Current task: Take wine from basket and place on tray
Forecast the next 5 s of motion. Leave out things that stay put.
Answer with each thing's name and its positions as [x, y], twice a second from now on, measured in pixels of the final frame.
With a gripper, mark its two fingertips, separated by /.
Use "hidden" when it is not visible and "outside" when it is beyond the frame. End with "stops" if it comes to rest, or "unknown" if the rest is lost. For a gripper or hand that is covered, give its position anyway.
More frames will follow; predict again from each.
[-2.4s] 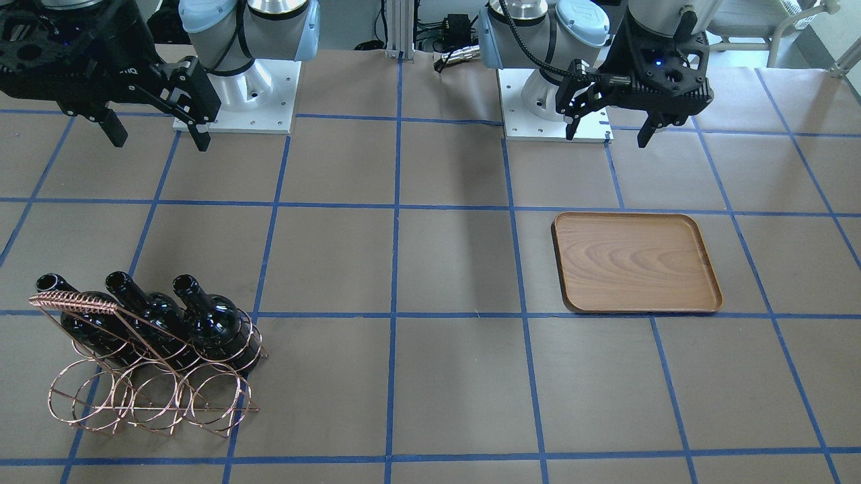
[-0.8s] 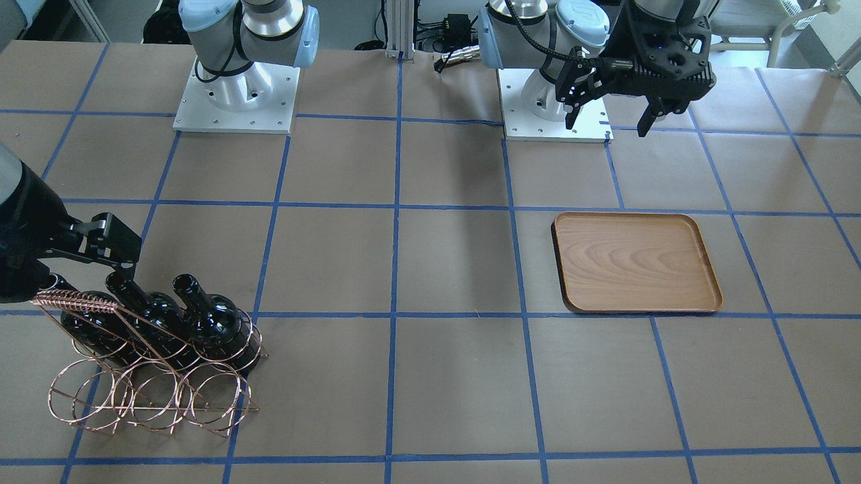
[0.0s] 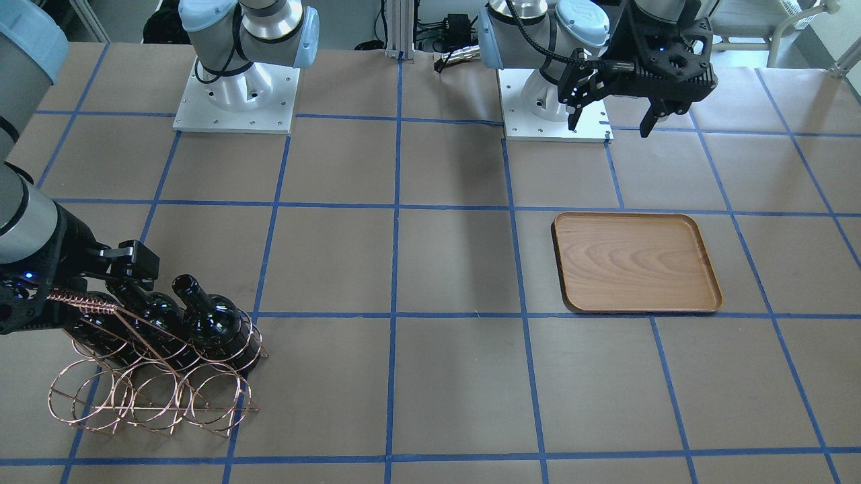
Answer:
dark wine bottle: [156, 321] [156, 321] [153, 307] [145, 263] [189, 233] [327, 230] [424, 230] [454, 235] [485, 239] [506, 242] [506, 242]
robot's left gripper: [639, 133]/[574, 126] [638, 133]/[573, 126] [638, 133]/[572, 125] [638, 133]/[573, 126] [647, 133]/[581, 127] [654, 132]/[587, 127] [679, 134]/[612, 132] [686, 133]/[620, 132] [685, 134]/[619, 133] [681, 136]/[616, 135] [641, 139]/[576, 137]
robot's right gripper: [149, 282]/[86, 287] [145, 294]/[103, 298] [135, 293]/[110, 295] [96, 238]/[67, 240] [172, 177]/[145, 176] [338, 184]/[316, 181] [454, 188]/[434, 185] [509, 193]/[490, 190] [516, 195]/[472, 189] [427, 196]/[362, 188] [287, 215]/[215, 207]

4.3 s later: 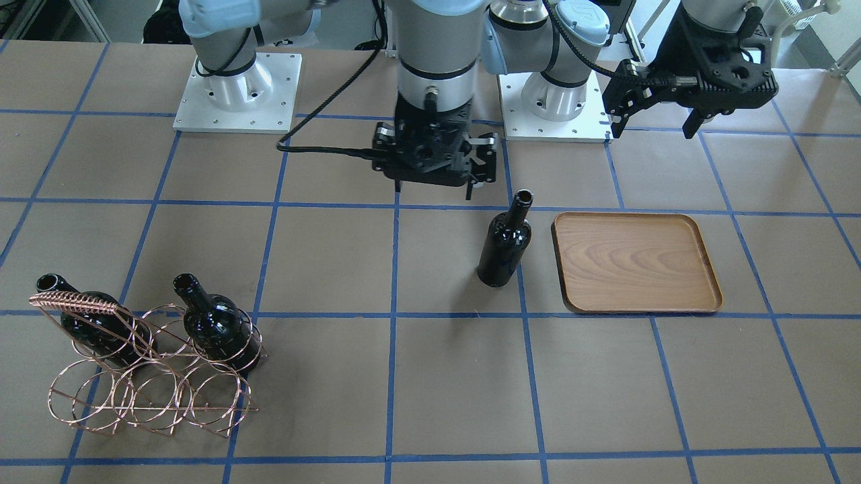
dark wine bottle: [506, 242] [506, 242] [506, 242] [506, 242] [506, 242] [506, 242] [507, 242] [508, 243] [510, 243] [568, 240] [634, 237]
robot's left gripper: [683, 135]/[617, 134] [661, 140]/[597, 139] [597, 157]/[536, 152] [563, 187]/[506, 179] [549, 207]/[497, 199] [543, 213]/[497, 206] [536, 213]/[502, 207] [532, 213]/[504, 209] [529, 214]/[510, 211] [582, 201]/[560, 198] [679, 203]/[657, 198]
robot's right gripper: [464, 194]/[401, 187] [334, 212]/[265, 203] [238, 196]/[163, 195] [216, 184]/[138, 183] [206, 189]/[127, 186] [200, 185]/[121, 181] [208, 181]/[129, 179] [225, 177]/[149, 177] stops

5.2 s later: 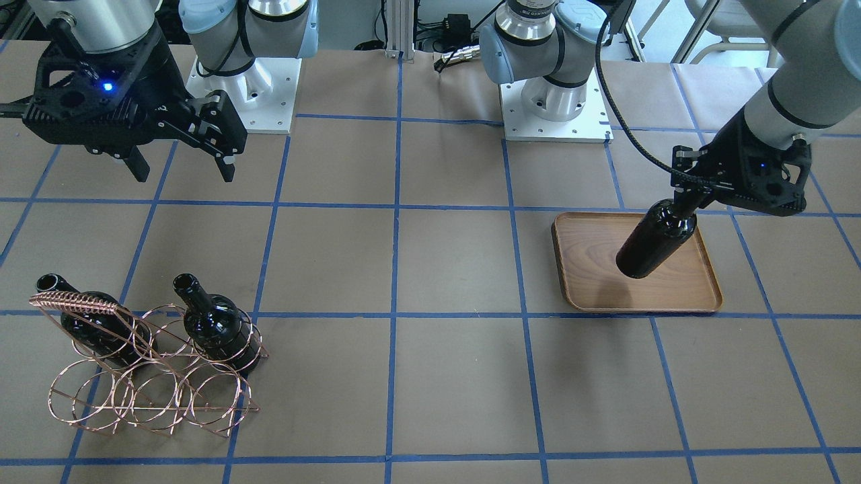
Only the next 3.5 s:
robot's left gripper: [695, 203]/[674, 198] [703, 207]/[684, 202] [703, 213]/[684, 208] [703, 214]/[684, 209] [702, 216]/[684, 211] [726, 203]/[677, 192] [747, 147]/[684, 142] [675, 139]/[607, 137]

